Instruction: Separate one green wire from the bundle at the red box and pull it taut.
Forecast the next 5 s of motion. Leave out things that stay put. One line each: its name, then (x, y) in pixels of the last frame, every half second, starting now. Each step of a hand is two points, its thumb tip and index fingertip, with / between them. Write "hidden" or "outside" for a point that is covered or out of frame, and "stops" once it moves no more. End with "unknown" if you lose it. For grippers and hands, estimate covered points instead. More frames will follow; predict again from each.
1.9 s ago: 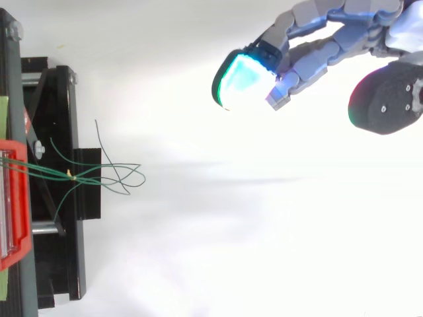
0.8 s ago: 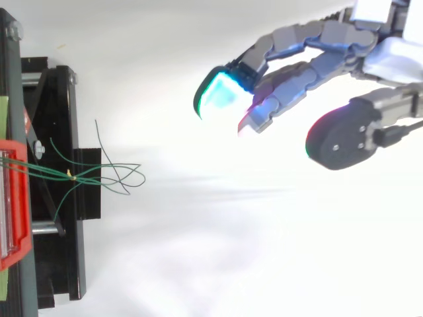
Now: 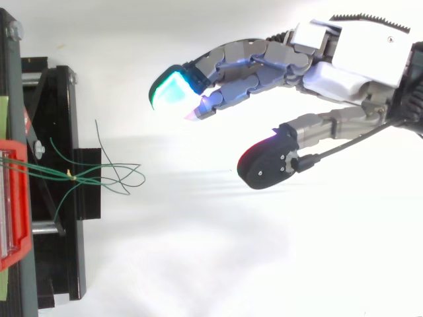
green wire: (99, 170) (99, 170) (99, 173) (100, 179) (100, 184) (100, 188) (100, 182) (102, 166) (103, 163) (103, 173) (104, 185)
green wire: (95, 181) (95, 181) (94, 186) (94, 190) (93, 195) (91, 197) (93, 192) (94, 176) (95, 174) (94, 186) (92, 201)
green wire: (89, 180) (89, 180) (88, 184) (88, 188) (87, 192) (87, 195) (89, 188) (90, 174) (91, 172) (90, 185) (90, 200)
robot hand: (236, 173)/(164, 118) (155, 184)/(114, 140) (132, 222)/(95, 180) (112, 249)/(82, 210) (98, 254)/(75, 219) (83, 249)/(68, 222) (87, 233)/(79, 217) (88, 203)/(82, 195) (87, 194)/(83, 189) (86, 208)/(80, 199) (87, 225)/(78, 210)

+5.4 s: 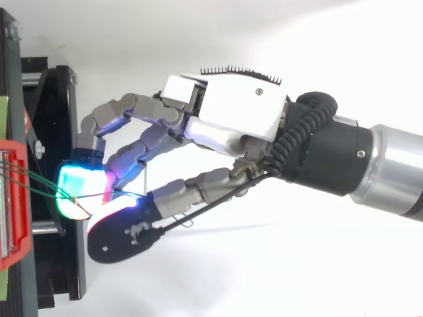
green wire: (104, 194) (105, 197) (106, 201) (107, 207) (108, 208) (109, 208) (110, 207) (112, 206) (113, 207) (116, 205) (118, 203)
green wire: (91, 213) (93, 209) (93, 214) (96, 220) (96, 220) (96, 220) (98, 220) (100, 220) (101, 219) (105, 211) (108, 208)
green wire: (89, 213) (92, 209) (91, 215) (94, 223) (94, 224) (94, 225) (96, 222) (98, 221) (97, 234) (92, 233) (87, 225)
robot hand: (87, 239)/(75, 218) (83, 228)/(82, 222) (89, 238)/(88, 225) (109, 251)/(101, 228) (102, 244)/(103, 229) (96, 237)/(106, 228) (94, 224)/(110, 223) (94, 219)/(114, 222) (96, 223)/(117, 223) (112, 221)/(132, 221) (125, 215)/(140, 217)

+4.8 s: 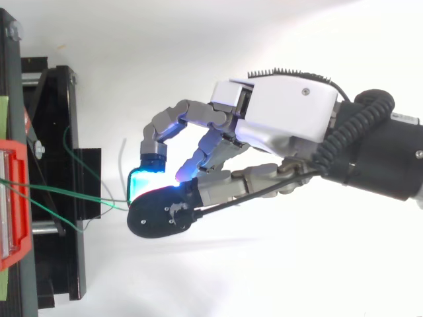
green wire: (118, 201) (118, 198) (120, 184) (120, 191) stops
green wire: (107, 205) (109, 203) (112, 188) (110, 199) stops
green wire: (89, 223) (88, 223) (91, 217) (83, 230) (86, 223) (80, 230) (85, 224) (83, 225) (82, 227) (80, 228) (83, 223)
robot hand: (127, 216)/(145, 217) (140, 209)/(148, 213) (179, 195)/(176, 205) (172, 207)/(170, 209) stops

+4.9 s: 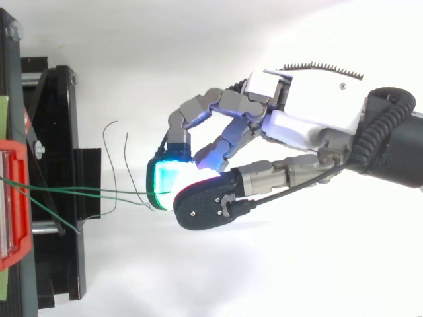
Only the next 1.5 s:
green wire: (84, 222) (79, 230) (81, 227) (81, 225)

